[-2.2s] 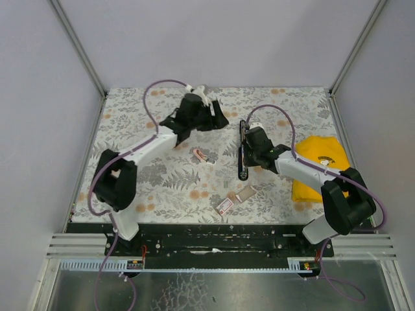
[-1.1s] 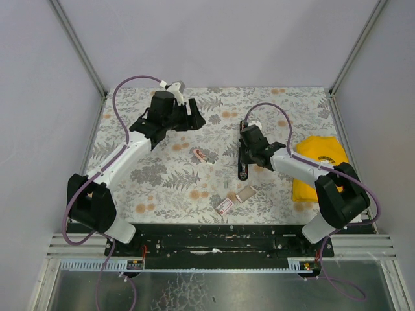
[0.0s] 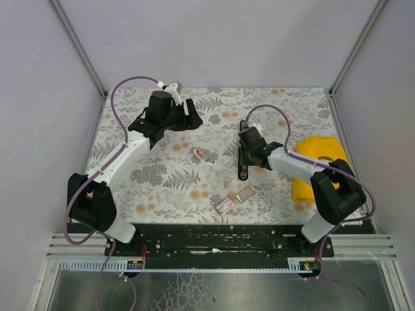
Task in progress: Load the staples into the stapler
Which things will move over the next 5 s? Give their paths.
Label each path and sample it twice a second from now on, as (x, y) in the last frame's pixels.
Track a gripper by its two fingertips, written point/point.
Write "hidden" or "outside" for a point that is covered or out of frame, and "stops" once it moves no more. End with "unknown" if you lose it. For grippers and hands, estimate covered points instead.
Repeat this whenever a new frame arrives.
robot's left gripper: (187, 122)/(201, 121) (186, 122)/(200, 121) (185, 131)/(199, 131) (214, 177)/(228, 177) (224, 186)/(234, 186) (225, 185)/(232, 185) (225, 185)/(227, 185) (224, 185)/(225, 185) (227, 166)/(228, 166) (235, 159)/(235, 159) (231, 154)/(231, 154)
robot's right gripper: (243, 160)/(245, 160) (243, 162)/(246, 162) (242, 160)/(252, 160) (249, 162)/(263, 162) (252, 167)/(267, 168) (251, 169)/(267, 170) (251, 170)/(267, 172) (252, 163)/(267, 166) (240, 155)/(250, 157) (233, 147)/(236, 149) (235, 146)/(234, 147)

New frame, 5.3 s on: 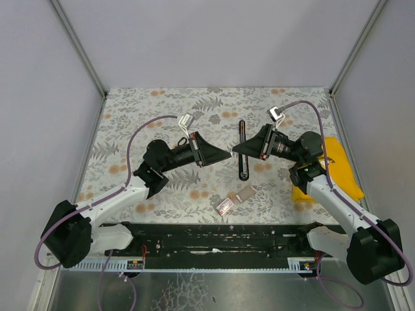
robot's left gripper: (231, 154)/(231, 154) (231, 154)/(231, 154) (230, 154)/(230, 153) (215, 147)/(218, 145) (159, 121)/(177, 120) (145, 135)/(165, 133) (142, 136)/(162, 134) (141, 136)/(162, 134) (140, 137)/(161, 135) (143, 139)/(163, 137) (173, 148)/(186, 145)
robot's right gripper: (233, 149)/(233, 149) (230, 151)/(229, 150) (230, 148)/(229, 148) (229, 147)/(229, 147) (240, 152)/(242, 153) (244, 153)/(246, 153) (243, 154)/(246, 155) (243, 155)/(245, 155) (241, 156)/(248, 156) (240, 150)/(253, 150) (225, 164)/(237, 163)

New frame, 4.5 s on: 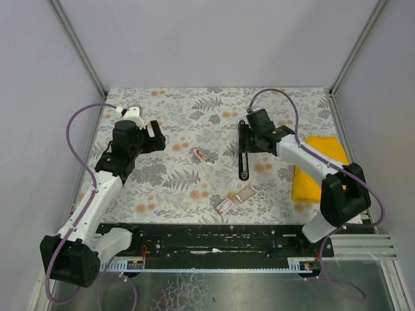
small pink stapler: (202, 156) (202, 156) (202, 156) (203, 156) (204, 158) (206, 158) (207, 157) hidden hidden hidden (213, 160)
robot's left gripper: (145, 139)/(165, 137) (175, 149)/(188, 146) (183, 147)/(195, 143) (194, 150)/(204, 147) (202, 155)/(211, 154) (200, 151)/(210, 149) (200, 150)/(211, 154) (204, 153)/(213, 157) (203, 158)/(212, 162) (199, 161)/(208, 165) (203, 164)/(206, 166)
robot's right gripper: (239, 149)/(254, 149) (222, 164)/(233, 164) (210, 161)/(219, 162) (209, 162)/(216, 163) (210, 162)/(215, 163) (212, 162)/(222, 162) (229, 159)/(243, 159) (229, 161)/(243, 161) (229, 161)/(243, 162) (230, 162)/(243, 162) (230, 159)/(248, 160)

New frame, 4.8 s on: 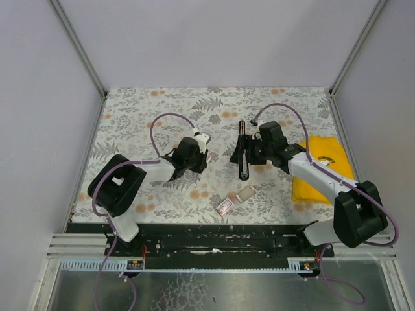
black stapler: (243, 150) (243, 150) (243, 150) (243, 150) (243, 150) (243, 150) (243, 150) (242, 150) (238, 151) (228, 157) (220, 163)
small pink stapler: (208, 157) (222, 166) (230, 174) (232, 176) (227, 168) hidden hidden hidden (168, 152) hidden (168, 152)
robot's left gripper: (203, 163)/(205, 165) (219, 174)/(222, 176) (229, 182)/(232, 184) (229, 182)/(232, 184) (228, 179)/(231, 180) (179, 154)/(183, 153) (162, 159)/(173, 156) (158, 149)/(175, 145) (166, 152)/(181, 147) (190, 147)/(199, 140) (197, 138)/(203, 134)
robot's right gripper: (230, 159)/(245, 160) (228, 163)/(243, 170) (225, 166)/(235, 176) (231, 171)/(233, 172) (230, 162)/(244, 169) (244, 160)/(263, 163) (239, 152)/(256, 153) (237, 142)/(247, 141) (231, 141)/(236, 140) (215, 148)/(219, 145) (208, 155)/(211, 152)

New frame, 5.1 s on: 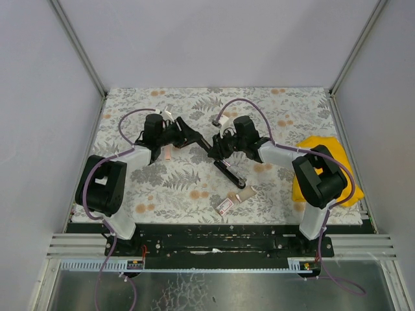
black stapler: (220, 163) (219, 163) (207, 161) (211, 175) (213, 175) (219, 177) (220, 180) (220, 178) (220, 178) (218, 174) (218, 172)
robot's left gripper: (198, 138)/(202, 135) (198, 139)/(201, 137) (185, 137)/(189, 137) (190, 154)/(195, 155) (194, 157)/(199, 158) (208, 164)/(213, 166) (220, 171)/(231, 177) (214, 167)/(227, 178) (213, 169)/(223, 180) (209, 175)/(215, 180) (210, 183)/(212, 184)
robot's right gripper: (208, 155)/(211, 152) (207, 154)/(214, 147) (221, 142)/(232, 139) (232, 176)/(242, 180) (230, 177)/(237, 181) (231, 180)/(235, 183) (230, 179)/(234, 182) (238, 176)/(246, 179) (246, 170)/(258, 173) (248, 169)/(260, 172) (245, 165)/(259, 170)

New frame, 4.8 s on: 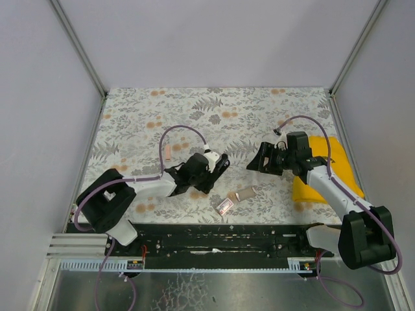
black stapler: (216, 172) (221, 174) (225, 176) (227, 179) (227, 181) (228, 181) (227, 181) (212, 170) (186, 152) (184, 148) (184, 148)
robot's left gripper: (206, 181)/(213, 186) (215, 187)/(218, 189) (220, 190)/(223, 190) (222, 194)/(225, 194) (221, 196)/(224, 196) (222, 196)/(225, 196) (221, 195)/(224, 196) (207, 179)/(210, 179) (177, 157)/(189, 157) (143, 147)/(161, 140) (122, 163)/(140, 152)
robot's right gripper: (247, 167)/(260, 170) (242, 166)/(254, 176) (226, 166)/(237, 178) (222, 165)/(233, 178) (224, 167)/(229, 175) (222, 162)/(231, 176) (225, 165)/(230, 173) (227, 154)/(239, 164) (246, 156)/(264, 161) (273, 151)/(294, 154) (285, 159)/(307, 162)

